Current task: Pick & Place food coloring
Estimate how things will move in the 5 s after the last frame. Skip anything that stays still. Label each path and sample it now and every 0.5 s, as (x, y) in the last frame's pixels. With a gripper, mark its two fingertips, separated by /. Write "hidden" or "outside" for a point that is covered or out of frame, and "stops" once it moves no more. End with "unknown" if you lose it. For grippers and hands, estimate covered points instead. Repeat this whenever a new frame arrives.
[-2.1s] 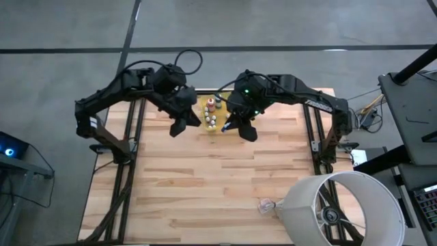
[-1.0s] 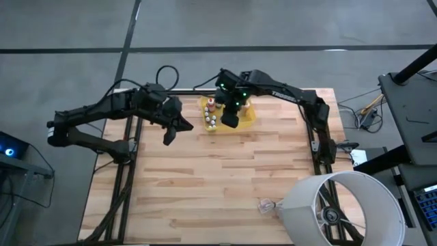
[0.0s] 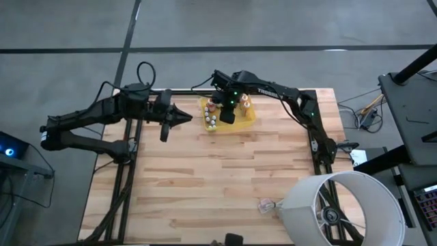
robot's right gripper: (223, 114)/(223, 112) (221, 116)/(221, 114) (222, 119)/(222, 117) (222, 119)/(222, 117) (222, 120)/(223, 118) (222, 120)/(223, 117) (222, 120)/(223, 115) (217, 112)/(218, 109) (215, 114)/(215, 114) (221, 113)/(221, 113) (250, 111)/(250, 111)

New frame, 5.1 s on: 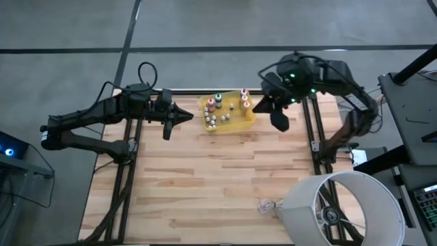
robot's left gripper: (194, 117)/(194, 117) (196, 113)/(196, 113) (192, 119)/(192, 119) (186, 125)/(186, 125) (185, 130)/(185, 130) (180, 131)/(180, 131) (179, 133)/(179, 133) stops
robot's right gripper: (253, 112)/(253, 112) (249, 116)/(249, 116) (265, 121)/(265, 121) (275, 130)/(275, 129) (271, 136)/(271, 136) (270, 139)/(270, 139) stops

